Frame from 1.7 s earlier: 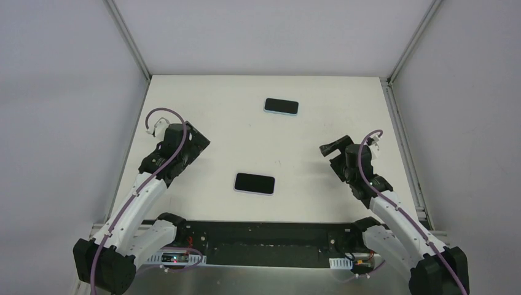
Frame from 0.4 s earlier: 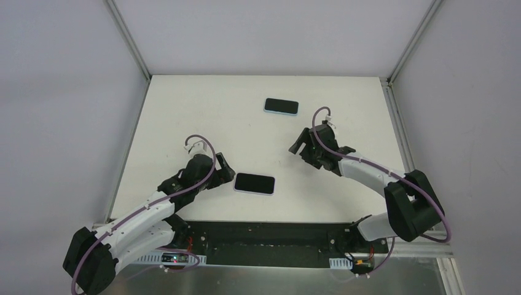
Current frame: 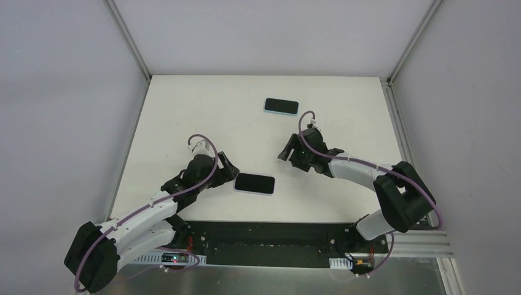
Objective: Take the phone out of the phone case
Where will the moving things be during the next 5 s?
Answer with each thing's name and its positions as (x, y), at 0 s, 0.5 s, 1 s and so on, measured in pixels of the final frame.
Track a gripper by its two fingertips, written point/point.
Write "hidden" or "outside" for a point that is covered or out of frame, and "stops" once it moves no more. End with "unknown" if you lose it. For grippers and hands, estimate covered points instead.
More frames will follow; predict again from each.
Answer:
black phone in lavender case: (255, 183) (255, 183) (257, 183) (268, 182) (274, 181) (274, 181) (275, 180) (278, 178) stops
robot's left gripper: (223, 175)/(238, 169) (228, 187)/(239, 183) (235, 187)/(245, 184) (247, 180)/(258, 177) (250, 171)/(265, 167) (247, 182)/(263, 180) (258, 178)/(274, 176) (263, 175)/(279, 172) (267, 171)/(283, 168) (253, 169)/(270, 166) (234, 178)/(252, 173)
robot's right gripper: (279, 156)/(293, 163) (268, 162)/(278, 166) (264, 168)/(274, 171) (274, 172)/(285, 176) (284, 174)/(298, 181) (286, 172)/(302, 180) (284, 172)/(299, 180) (283, 175)/(297, 182) (283, 179)/(297, 185) (291, 182)/(312, 189) (282, 182)/(304, 183)

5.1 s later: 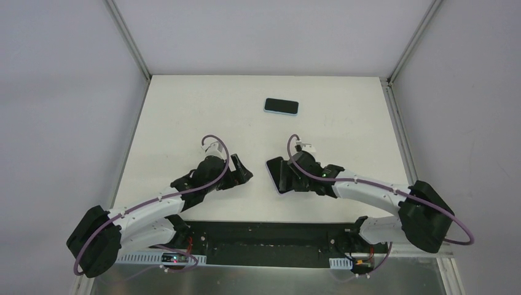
robot's right gripper: (280, 184)/(303, 185) (272, 186)/(294, 186) (270, 184)/(293, 183) (270, 185)/(293, 181) (268, 182)/(291, 177) (268, 182)/(290, 177) (267, 179)/(288, 174) (267, 179)/(288, 174) (269, 179)/(287, 175) (269, 179)/(287, 175) (275, 181)/(293, 177)

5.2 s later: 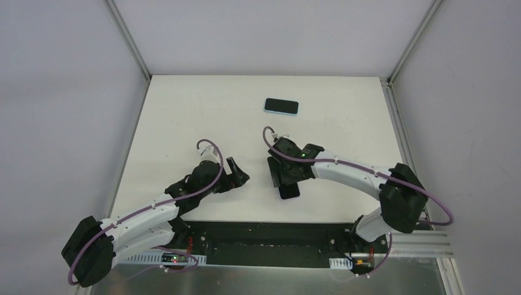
black phone in lavender case: (287, 180) (289, 188) (289, 191) (289, 191) (289, 190) (290, 190) (290, 190) (285, 186) (272, 169) (264, 157) (262, 155)
robot's left gripper: (232, 181)/(248, 176) (252, 175)/(267, 172) (266, 172)/(278, 170) (278, 170)/(284, 168) (283, 172)/(287, 170) (285, 171)/(287, 170) (287, 170)/(288, 170) (286, 171)/(287, 171) (267, 157)/(268, 156) (250, 140)/(250, 139) (247, 138)/(247, 137)
robot's right gripper: (277, 183)/(296, 178) (280, 194)/(298, 186) (280, 195)/(298, 188) (280, 195)/(298, 188) (281, 194)/(299, 187) (281, 193)/(299, 187) (281, 194)/(300, 187) (279, 191)/(302, 184) (286, 182)/(307, 179) (282, 172)/(293, 175) (273, 162)/(279, 168)

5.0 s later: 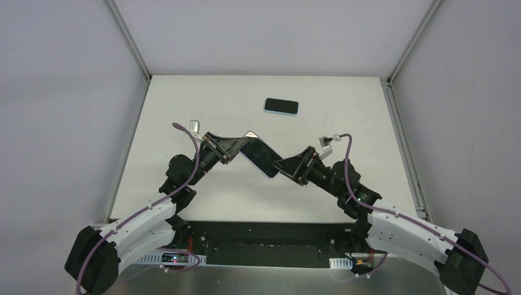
black phone in lavender case: (262, 155) (261, 153) (261, 153) (261, 152) (260, 152) (262, 153) (257, 140) (257, 139) (257, 139) (258, 140) (261, 141)
robot's right gripper: (273, 162)/(279, 168) (270, 160)/(271, 164) (267, 158)/(267, 159) (268, 157)/(268, 158) (269, 157)/(269, 157) (275, 160)/(275, 164) (271, 167)/(273, 169) (266, 161)/(268, 162) stops

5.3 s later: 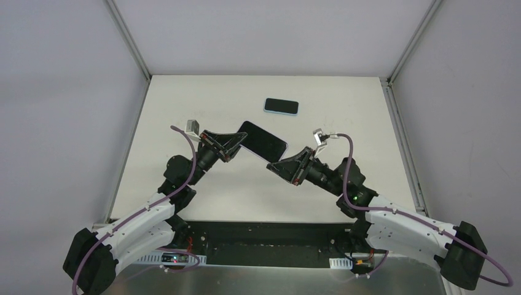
black phone in lavender case: (262, 142) (265, 145) (266, 147) (266, 148) (262, 147) (257, 149) (257, 154) stops
robot's left gripper: (245, 132)/(245, 131) (248, 135)/(247, 134) (251, 138)/(250, 136) (251, 139)/(250, 137) (248, 139)/(247, 137) (239, 139)/(239, 138) (243, 145)/(243, 144) (242, 144)/(242, 144) stops
robot's right gripper: (268, 164)/(268, 163) (269, 167)/(269, 166) (270, 170)/(271, 168) (272, 173)/(273, 170) (277, 181)/(284, 167) (301, 167)/(312, 163) (293, 158)/(300, 163) (284, 157)/(284, 162) (280, 156)/(280, 160) (279, 154)/(278, 157) (278, 152)/(277, 154)

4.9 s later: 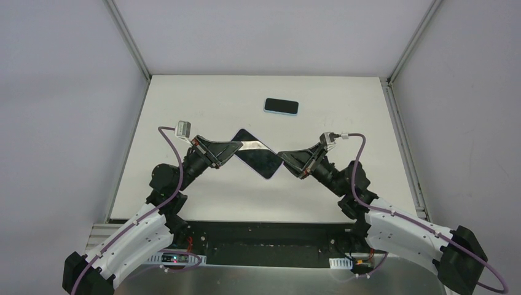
black phone in lavender case: (256, 154) (254, 149) (252, 144) (252, 140) (252, 136) (253, 133) (261, 141) (262, 145) (260, 145) (257, 146) (255, 147)
robot's left gripper: (241, 141)/(240, 141) (241, 138)/(240, 137) (240, 133)/(239, 132) (238, 125)/(237, 125) (240, 118)/(239, 117) (243, 117)/(242, 117) (248, 125)/(248, 125) (249, 128)/(249, 127) (247, 128)/(247, 128) (242, 131)/(242, 130) (240, 132)/(240, 132)
robot's right gripper: (278, 152)/(277, 154) (276, 150)/(275, 151) (274, 143)/(273, 144) (272, 134)/(271, 134) (274, 128)/(273, 128) (276, 130)/(274, 130) (289, 145)/(284, 147) (298, 159)/(300, 162) (286, 170)/(290, 173) (277, 168)/(281, 172) (272, 170)/(276, 173)

